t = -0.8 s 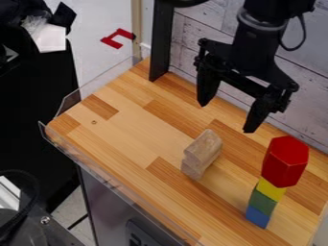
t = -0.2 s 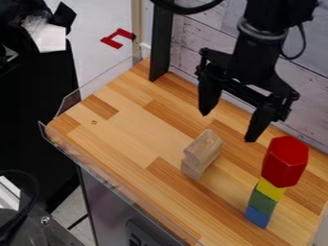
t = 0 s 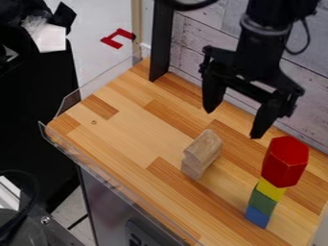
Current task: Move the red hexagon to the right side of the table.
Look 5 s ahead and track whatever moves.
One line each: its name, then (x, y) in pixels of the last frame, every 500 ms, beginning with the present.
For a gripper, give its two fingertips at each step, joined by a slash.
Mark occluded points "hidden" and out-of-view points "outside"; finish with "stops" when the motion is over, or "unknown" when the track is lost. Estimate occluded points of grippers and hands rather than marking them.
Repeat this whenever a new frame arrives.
red hexagonal block: (285, 161) (285, 161) (285, 161) (285, 161) (285, 161) (285, 161) (285, 161) (281, 160) (280, 160) (271, 139) (240, 109)
black robot gripper: (209, 111)/(255, 137) (236, 97)/(286, 128) (259, 114)/(312, 147) (270, 136)/(324, 168) (267, 144)/(322, 171) (263, 148)/(320, 171) (259, 152)/(317, 171) (256, 159)/(307, 174) (255, 159)/(303, 174) (247, 138)/(294, 153) (217, 109)/(261, 121)

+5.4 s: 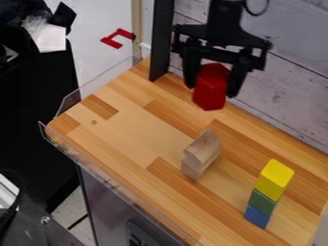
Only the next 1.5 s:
red hexagonal block: (212, 86) (179, 90) (166, 115) (156, 135)
black robot gripper: (190, 87)/(231, 97) (159, 91)/(198, 97) (147, 117)/(184, 121) (138, 137)/(173, 140)

